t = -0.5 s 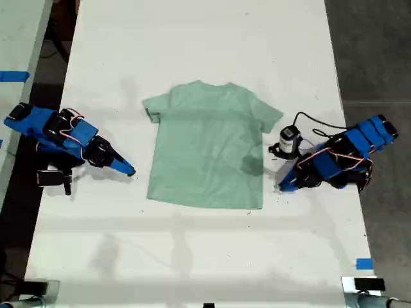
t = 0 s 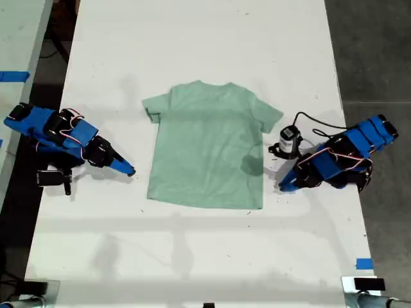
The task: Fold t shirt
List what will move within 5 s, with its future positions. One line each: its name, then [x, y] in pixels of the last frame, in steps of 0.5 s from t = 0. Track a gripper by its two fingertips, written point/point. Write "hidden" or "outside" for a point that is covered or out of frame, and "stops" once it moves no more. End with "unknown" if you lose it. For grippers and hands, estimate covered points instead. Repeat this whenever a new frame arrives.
robot's right gripper: [282, 188]/[282, 189] [278, 184]/[278, 185] [269, 163]/[268, 162] [291, 120]/[279, 113] [283, 116]/[272, 110] [278, 110]/[277, 109] [232, 103]/[230, 103] [234, 103]/[221, 100] [270, 140]/[269, 139] [274, 156]/[270, 156] [274, 156]/[271, 157]

